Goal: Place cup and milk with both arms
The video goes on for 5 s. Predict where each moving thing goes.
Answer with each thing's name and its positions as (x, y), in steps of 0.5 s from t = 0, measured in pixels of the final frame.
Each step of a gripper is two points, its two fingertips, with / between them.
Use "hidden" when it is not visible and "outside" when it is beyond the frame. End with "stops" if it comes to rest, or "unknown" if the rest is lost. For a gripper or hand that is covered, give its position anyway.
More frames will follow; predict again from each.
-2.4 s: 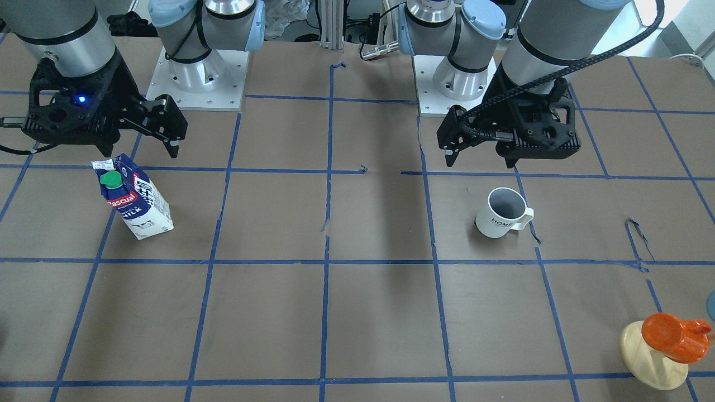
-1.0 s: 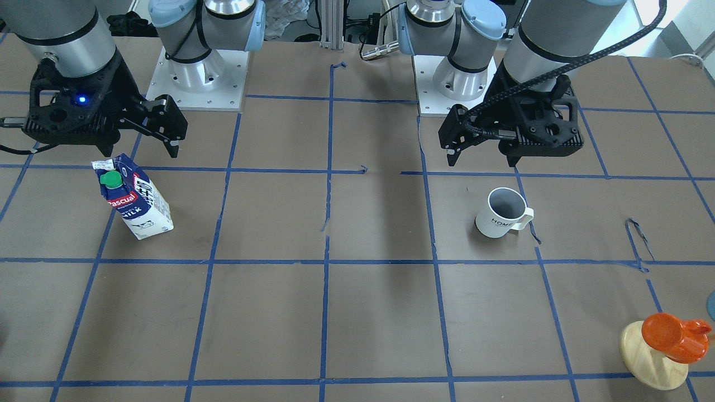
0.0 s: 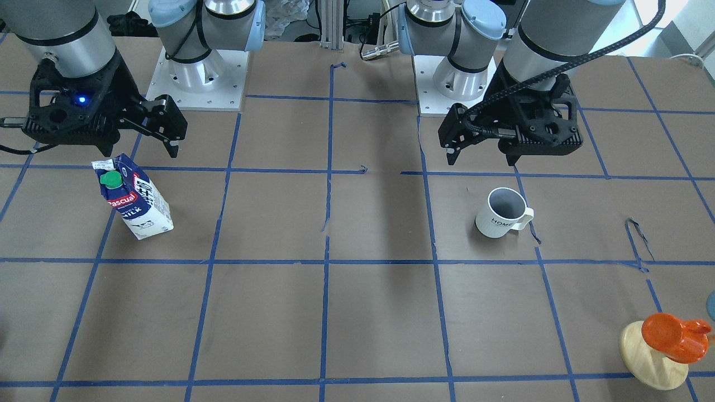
robot's left gripper: (506, 162)/(452, 161) (506, 162)/(452, 161) (507, 162)/(452, 161) (507, 162)/(452, 161) (507, 162)/(453, 162) (508, 162)/(453, 162) (508, 162)/(453, 162) (508, 162)/(453, 162) (508, 162)/(454, 161) (518, 163)/(465, 164) (537, 165)/(497, 180)
robot's right gripper: (172, 154)/(112, 152) (169, 154)/(109, 152) (169, 154)/(109, 152) (169, 154)/(109, 152) (168, 156)/(108, 153) (168, 156)/(108, 152) (171, 168)/(112, 166) (174, 178)/(115, 176) (174, 178)/(117, 176) (150, 183)/(96, 182) (121, 179)/(64, 177)

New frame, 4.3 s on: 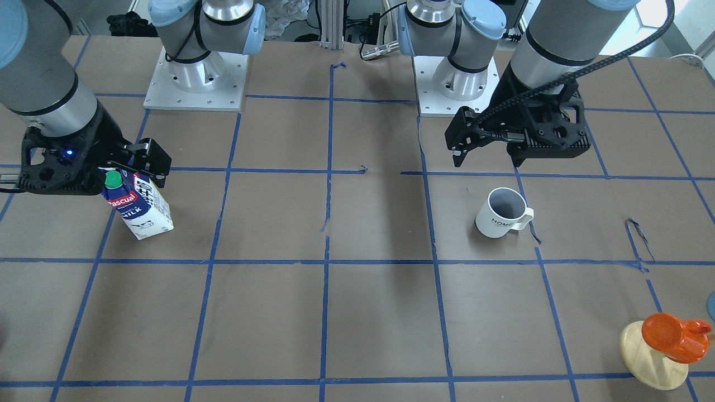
white mug: (503, 213) (503, 213) (503, 213) (504, 214) (505, 214) (502, 214) (458, 214) (414, 213) (373, 211) (342, 207) (326, 204)
robot's left gripper: (511, 162)/(457, 163) (534, 164)/(487, 171) (543, 171)/(514, 193) (540, 182)/(516, 204) (528, 187)/(512, 202) (522, 197)/(521, 199) (499, 209)/(498, 210) (422, 200)/(421, 201) (361, 183)/(360, 184) (339, 182)/(338, 183) (335, 184)/(331, 189)
robot's right gripper: (164, 183)/(109, 181) (128, 181)/(72, 179) (114, 178)/(56, 177) (108, 178)/(50, 177) (107, 179)/(50, 178) (110, 178)/(52, 177) (133, 173)/(79, 178) (142, 166)/(92, 174) (142, 168)/(92, 175) (142, 174)/(93, 182) (139, 184)/(95, 190)

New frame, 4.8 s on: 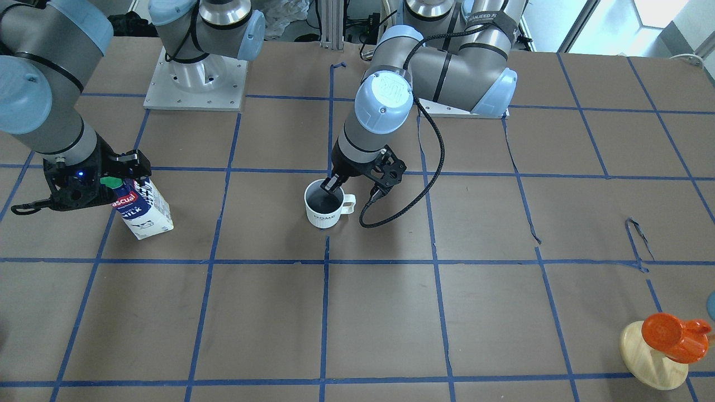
blue and white milk carton: (134, 199) (134, 199) (134, 199) (133, 200) (125, 214) (160, 222) (214, 227) (256, 226) (273, 215) (279, 204) (281, 201)
robot's left gripper: (336, 185)/(335, 186) (338, 181)/(326, 196) (379, 193)/(353, 221) (441, 178)/(406, 199) (496, 156)/(449, 169) (503, 158)/(448, 153) (506, 162)/(450, 152) (506, 158)/(451, 148) stops
robot's right gripper: (141, 180)/(95, 188) (138, 184)/(93, 191) (139, 180)/(97, 186) (132, 181)/(107, 185) (115, 184)/(94, 186) (149, 210)/(129, 210) (226, 217)/(208, 215) (261, 204)/(243, 202) (273, 196)/(256, 195) (282, 184)/(265, 183) (283, 183)/(265, 183)

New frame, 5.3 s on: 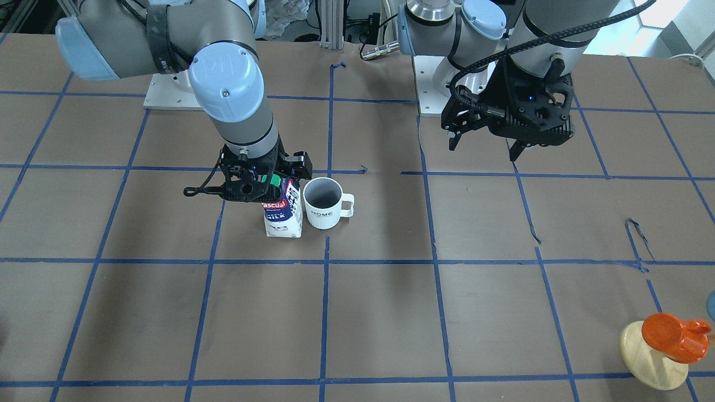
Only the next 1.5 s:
robot's right gripper: (292, 183)/(254, 181) (268, 188)/(219, 183) (210, 177)/(157, 167) (188, 159)/(131, 153)

